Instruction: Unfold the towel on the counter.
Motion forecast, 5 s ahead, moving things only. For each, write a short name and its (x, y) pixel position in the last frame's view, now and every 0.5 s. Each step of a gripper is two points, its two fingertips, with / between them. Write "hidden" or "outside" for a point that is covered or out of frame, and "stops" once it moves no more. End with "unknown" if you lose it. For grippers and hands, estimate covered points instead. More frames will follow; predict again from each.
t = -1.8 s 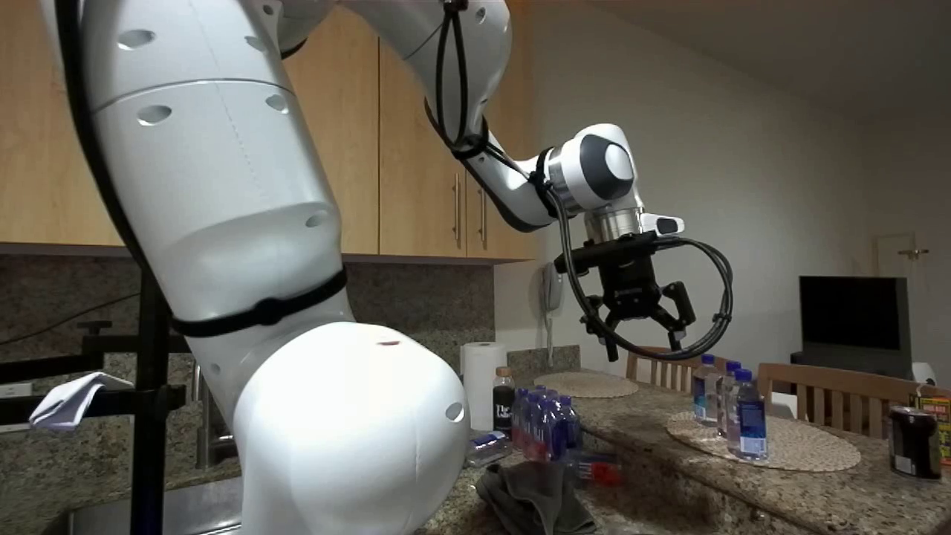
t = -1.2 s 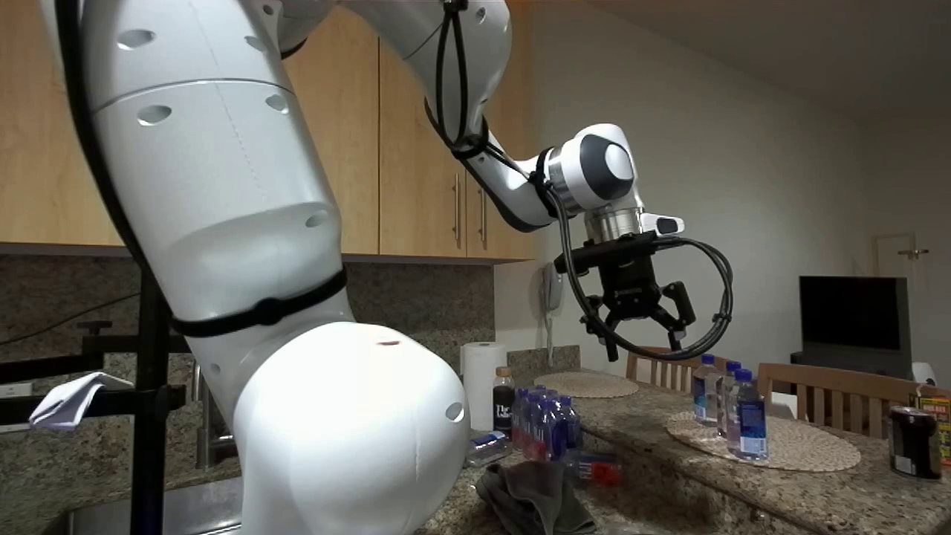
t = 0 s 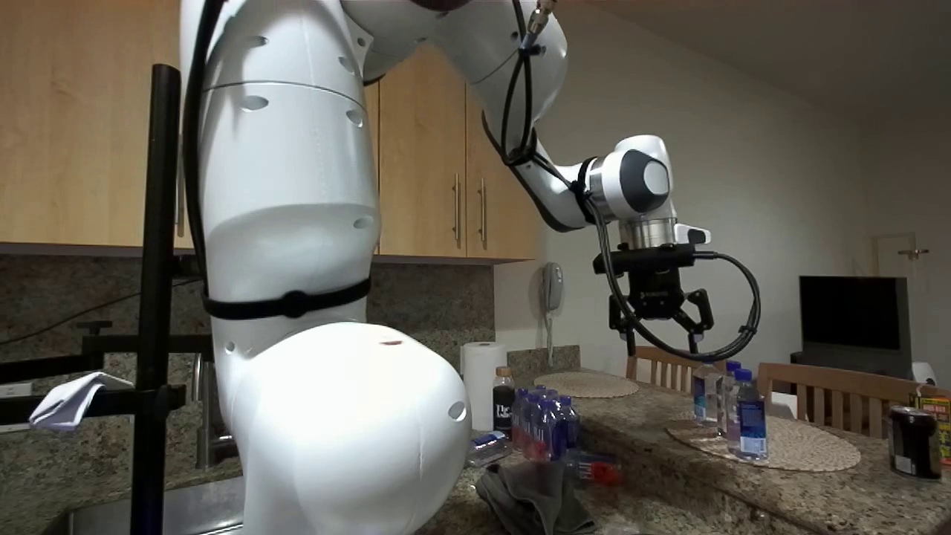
gripper: (692, 358)/(635, 356) (676, 365)/(622, 362) (648, 387)/(597, 383) (617, 405)/(575, 400) (613, 408)/(573, 401) (615, 409)/(574, 402) (618, 419)/(576, 413) (607, 418)/(567, 414) (581, 420)/(543, 416) (558, 426)/(521, 422) (537, 433)/(501, 429)

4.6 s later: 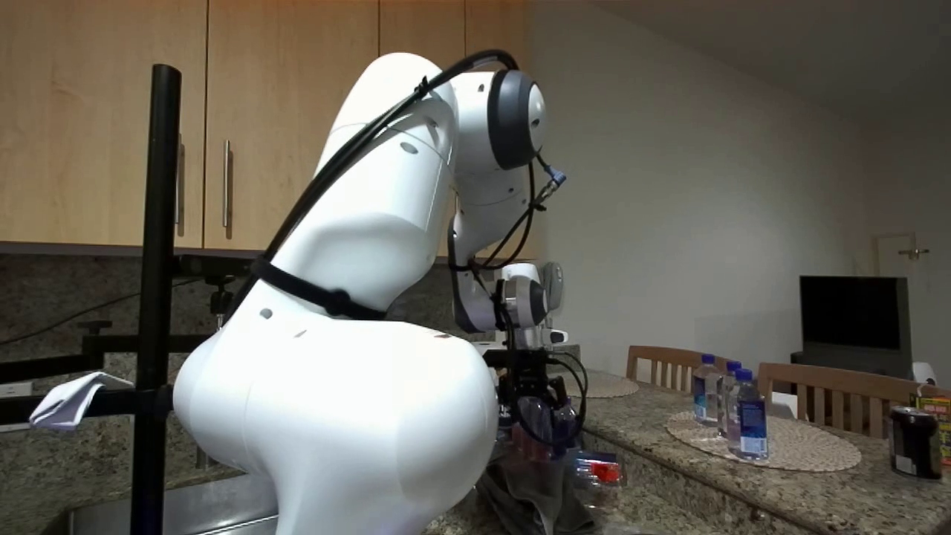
gripper: (553, 427)/(517, 423) (533, 434)/(498, 430) (520, 440)/(485, 437) (516, 446)/(481, 443) (513, 457)/(478, 454) (517, 461)/(483, 458) (518, 471)/(484, 469) (523, 470)/(490, 469) (529, 473)/(497, 472) (525, 481)/(508, 481) (521, 479)/(518, 479)

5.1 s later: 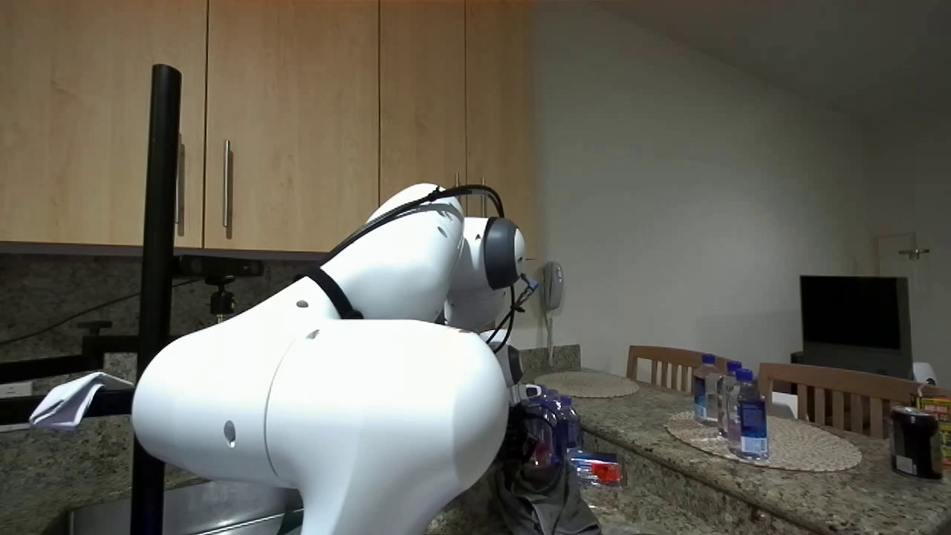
dark gray towel: (541, 501) (542, 499) (538, 490) (535, 479) (538, 459) (540, 434) (545, 439) (547, 479) stops
gripper: (522, 479)/(518, 479) (521, 477)/(517, 477) (516, 457)/(512, 457) (519, 439)/(516, 438) (533, 410)/(529, 410) (540, 380)/(537, 380) (549, 389)/(545, 390) (556, 408)/(552, 408) (539, 427)/(522, 427) (537, 444)/(502, 443) (552, 458)/(517, 464)

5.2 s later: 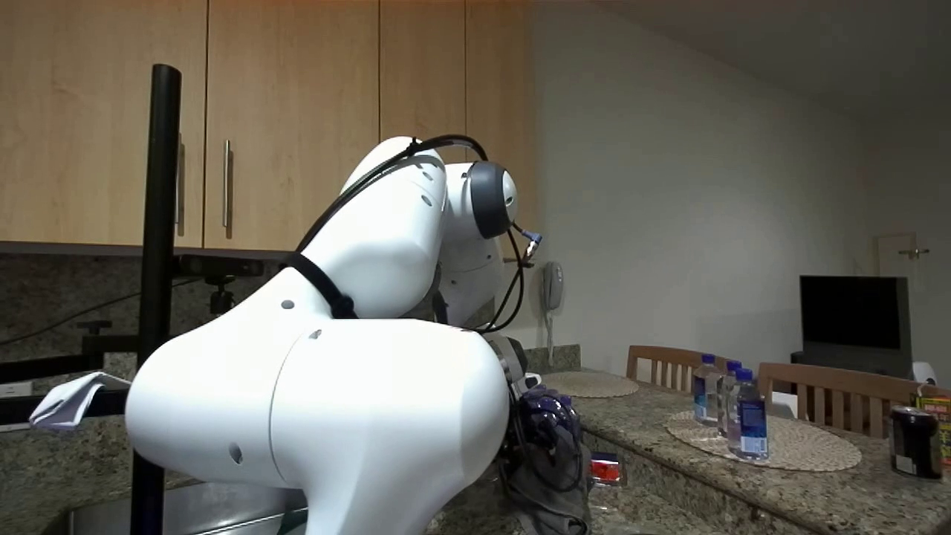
gripper: (553, 465)/(519, 472) (540, 486)/(518, 491) (527, 491)/(523, 492) (530, 470)/(527, 471) (538, 418)/(535, 418) (562, 387)/(558, 387) (554, 409)/(546, 410) (532, 437)/(505, 437) (522, 452)/(487, 451) (535, 462)/(503, 463) (548, 468)/(517, 471)

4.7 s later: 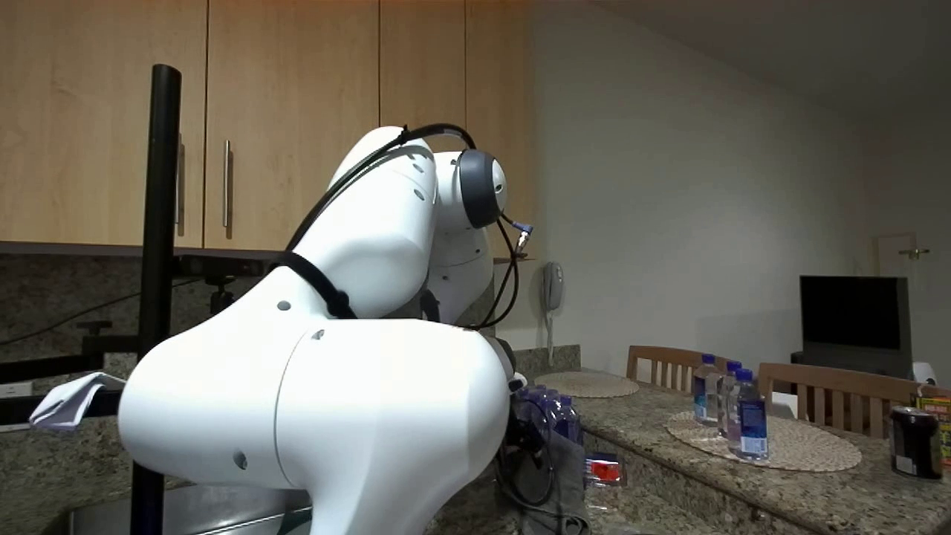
dark gray towel: (545, 481) (545, 481) (545, 481) (545, 482) (544, 484) (542, 484) (549, 484) (564, 482) (579, 480) (595, 484) (612, 488)
gripper: (539, 467)/(508, 469) (552, 472)/(522, 476) (560, 475)/(530, 481) (563, 483)/(539, 489) (549, 496)/(540, 497) (544, 479)/(540, 479) (557, 444)/(553, 445) (568, 432)/(564, 432) (600, 432)/(595, 432) (633, 457)/(628, 457) (662, 452)/(656, 452)

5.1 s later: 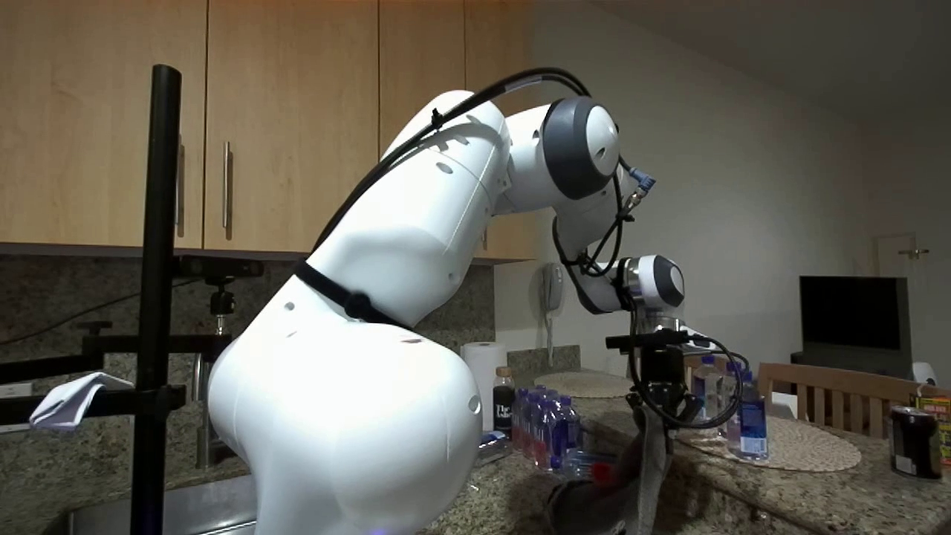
dark gray towel: (617, 489) (637, 501) (658, 514) (669, 523) (674, 527) (663, 525) stops
gripper: (669, 454)/(663, 453) (713, 469)/(707, 469) (746, 505)/(739, 503) outside outside outside (933, 506)/(843, 487) (886, 406)/(807, 399) (767, 366)/(711, 363) (663, 403)/(621, 400) (606, 421)/(569, 419)

